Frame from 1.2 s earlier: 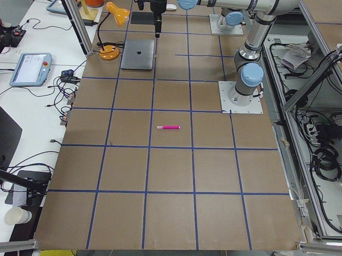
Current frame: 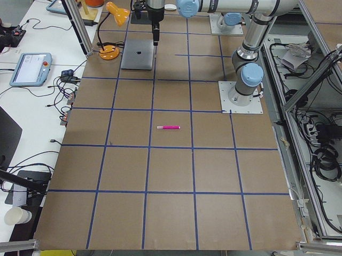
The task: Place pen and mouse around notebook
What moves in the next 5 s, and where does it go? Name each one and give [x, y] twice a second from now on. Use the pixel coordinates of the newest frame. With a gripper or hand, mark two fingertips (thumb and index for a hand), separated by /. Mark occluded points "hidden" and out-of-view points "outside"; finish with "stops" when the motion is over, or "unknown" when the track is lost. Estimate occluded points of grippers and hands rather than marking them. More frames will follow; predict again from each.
pink pen: [168, 127] [168, 127] [168, 127] [168, 127] [168, 128] [168, 128] [168, 128] [165, 118] [161, 109] [159, 80] [167, 59]
white computer mouse: [170, 7] [170, 7] [170, 7] [170, 7] [170, 7] [170, 7] [166, 4] [157, 10] [147, 16] stops
robot's left gripper: [156, 46]/[154, 35] [155, 91]/[155, 78] [161, 120]/[162, 107] [168, 132]/[169, 119] [169, 133]/[169, 125] [168, 132]/[169, 127] [168, 131]/[168, 127] [168, 129]/[167, 127] [162, 113]/[161, 111] [161, 80]/[159, 79] [169, 57]/[167, 57]
robot's right gripper: outside outside [166, 4]/outside [170, 11]/[171, 4] [171, 11]/[172, 4] [171, 12]/[171, 7] [167, 7]/[167, 3] [152, 12]/[152, 8] [148, 20]/[148, 16] [147, 20]/[147, 14] [146, 17]/[147, 11]

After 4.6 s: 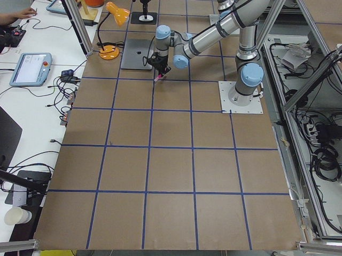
pink pen: [159, 76] [168, 56] [170, 55] stops
human hand: [32, 14]/[37, 12] [28, 13]/[33, 11] outside outside outside outside outside outside outside [12, 33]/[16, 33] [11, 34]/[15, 33]
robot's left gripper: [162, 77]/[160, 75] [170, 56]/[168, 56] [172, 54]/[170, 53] [173, 55]/[169, 54] [176, 54]/[166, 50] [172, 46]/[166, 38] [167, 42]/[166, 31] stops
robot's right gripper: [147, 20]/[147, 13] [146, 16]/[146, 10] [145, 6]/outside outside outside outside outside outside outside stops

